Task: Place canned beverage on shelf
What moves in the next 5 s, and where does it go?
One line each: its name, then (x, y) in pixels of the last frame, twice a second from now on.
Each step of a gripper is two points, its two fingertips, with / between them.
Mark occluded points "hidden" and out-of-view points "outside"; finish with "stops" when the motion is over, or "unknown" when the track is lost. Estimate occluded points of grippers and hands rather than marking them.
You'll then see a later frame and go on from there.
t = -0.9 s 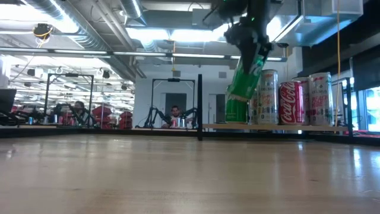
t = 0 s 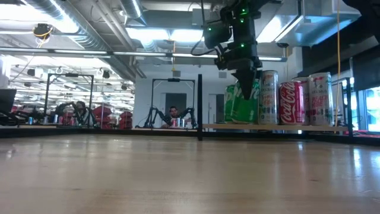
robot's left gripper: outside outside outside outside outside outside (117, 3)/(117, 3) (99, 34)/(99, 34) (91, 47)/(91, 47) stops
robot's right gripper: (247, 98)/(252, 95) (246, 99)/(253, 93) (243, 89)/(249, 85) (238, 38)/(244, 42) outside (287, 13)/(286, 18) (318, 7)/(312, 12) (314, 27)/(310, 32) (304, 41)/(301, 45) (302, 53)/(300, 57) (302, 53)/(300, 57)

